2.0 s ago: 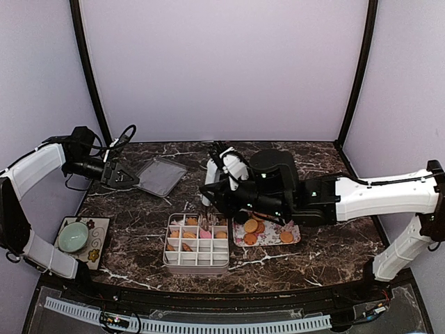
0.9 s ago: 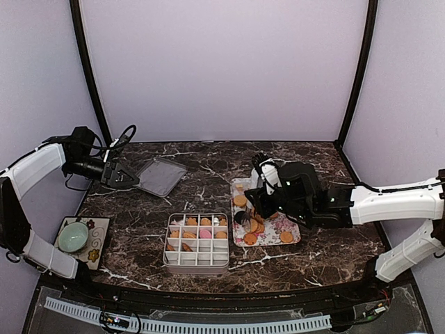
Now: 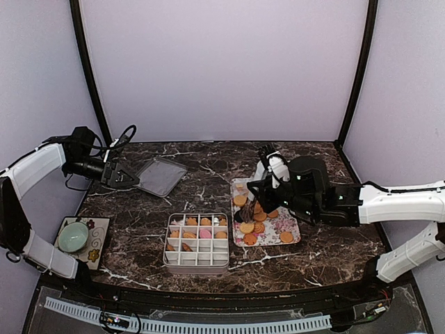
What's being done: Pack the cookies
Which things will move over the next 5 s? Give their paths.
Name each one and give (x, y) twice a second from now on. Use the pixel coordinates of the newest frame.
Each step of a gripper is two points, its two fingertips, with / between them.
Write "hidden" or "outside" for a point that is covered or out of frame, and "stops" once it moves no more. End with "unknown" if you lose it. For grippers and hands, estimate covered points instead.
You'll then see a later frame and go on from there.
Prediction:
white-handled metal tongs: (254, 192) (251, 195) (248, 199) (247, 202) (248, 202) (246, 200) (247, 200) (253, 196) (253, 198) (252, 204) (251, 208)
robot's right gripper: (249, 185)/(256, 181) (247, 185)/(256, 181) (241, 192)/(253, 186) (243, 194)/(255, 187) (243, 195)/(255, 187) (237, 196)/(248, 188) (240, 196)/(249, 189) (248, 186)/(257, 180) (248, 189)/(255, 184) (243, 199)/(255, 192) (243, 200)/(254, 193)

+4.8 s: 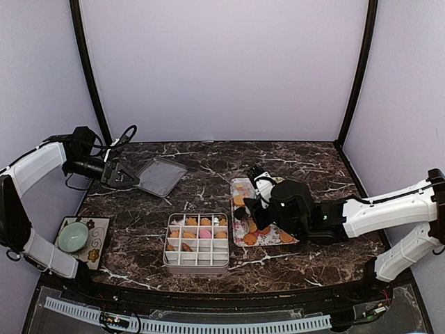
round yellow sandwich cookie: (252, 226) (252, 226) (231, 232) (209, 239) (203, 241) (204, 241) (204, 241) (202, 242) hidden hidden hidden
white-handled metal tongs: (251, 208) (250, 207) (227, 213) (204, 219) (199, 220) (203, 221) (202, 219) (196, 219) (189, 229) (184, 240) (186, 239)
robot's right gripper: (245, 200)/(256, 193) (244, 199)/(254, 193) (238, 183)/(248, 176) (193, 212)/(202, 202) (190, 214)/(199, 205) (195, 217)/(205, 207) (197, 212)/(209, 201) (186, 213)/(196, 203) (177, 222)/(186, 211) (170, 230)/(178, 219) (175, 226)/(181, 216)

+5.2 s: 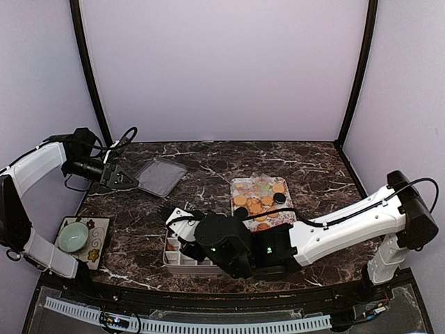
white-handled metal tongs: (188, 237) (193, 226) (200, 214) (198, 217) (197, 221) (197, 223) (200, 223) (202, 222) (204, 220) (209, 216) (212, 205)
robot's right gripper: (177, 222)/(184, 212) (183, 208)/(190, 200) (191, 199)/(198, 192) (186, 210)/(195, 200) (184, 211)/(195, 200) (186, 215)/(196, 205) (189, 212)/(198, 203) (190, 210)/(198, 201) (195, 204)/(202, 197) (200, 202)/(207, 196) (207, 190)/(214, 184)

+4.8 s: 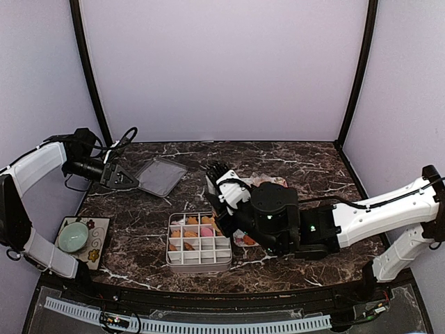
round yellow sandwich cookie: (216, 225) (213, 238) (209, 240) (206, 242) (205, 243) hidden hidden hidden hidden hidden (205, 244)
white-handled metal tongs: (213, 202) (209, 211) (204, 215) (199, 218) (197, 219) (196, 219) stops
robot's right gripper: (206, 193)/(214, 187) (201, 206)/(208, 199) (195, 207)/(202, 200) (190, 212)/(196, 205) (187, 213)/(193, 206) (187, 214)/(192, 207) (186, 221)/(191, 213) (181, 218)/(187, 210) (176, 216)/(181, 209) (169, 215)/(174, 207) (181, 217)/(190, 205)

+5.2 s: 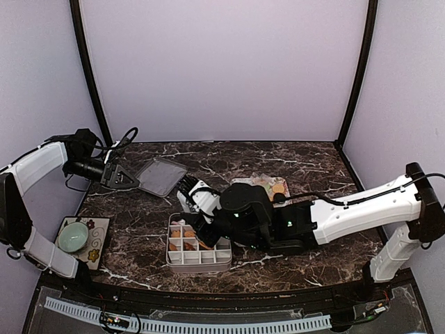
white-handled metal tongs: (193, 218) (201, 218) (204, 219) (199, 224) (198, 224) (198, 222) (201, 218) (246, 183) (272, 190) (265, 197) (267, 202)
robot's right gripper: (181, 216)/(191, 204) (194, 217)/(203, 206) (193, 214)/(202, 204) (189, 219)/(195, 211) (188, 218)/(194, 210) (187, 216)/(194, 207) (188, 214)/(194, 207) (240, 174)/(251, 167) (265, 183)/(278, 177) (257, 186)/(269, 181) (261, 191)/(269, 186)

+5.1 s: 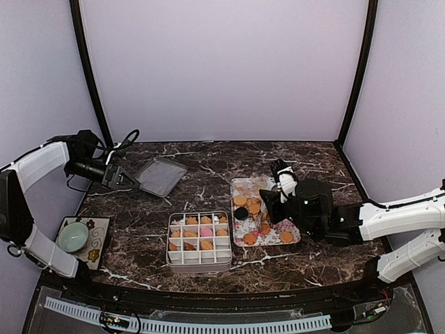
orange swirl cookie: (264, 228) (241, 224) (226, 234) (221, 241) (222, 245) stops
round brown cookie: hidden (273, 212) hidden hidden hidden (273, 212) (273, 212) (273, 212) (274, 211) (276, 210) (248, 217)
white-handled metal tongs: (268, 203) (243, 194) (224, 206) (222, 208) (232, 201) (259, 187) (268, 187) (276, 187) (278, 186) (281, 186) (249, 193)
robot's right gripper: (260, 192)/(269, 188) (236, 179)/(245, 173) (208, 202)/(217, 194) (205, 202)/(215, 193) (211, 198)/(221, 190) (261, 171)/(272, 166) (273, 170)/(284, 166) (271, 174)/(282, 170) (278, 172)/(288, 170) (277, 172)/(284, 170) (251, 161)/(258, 157)

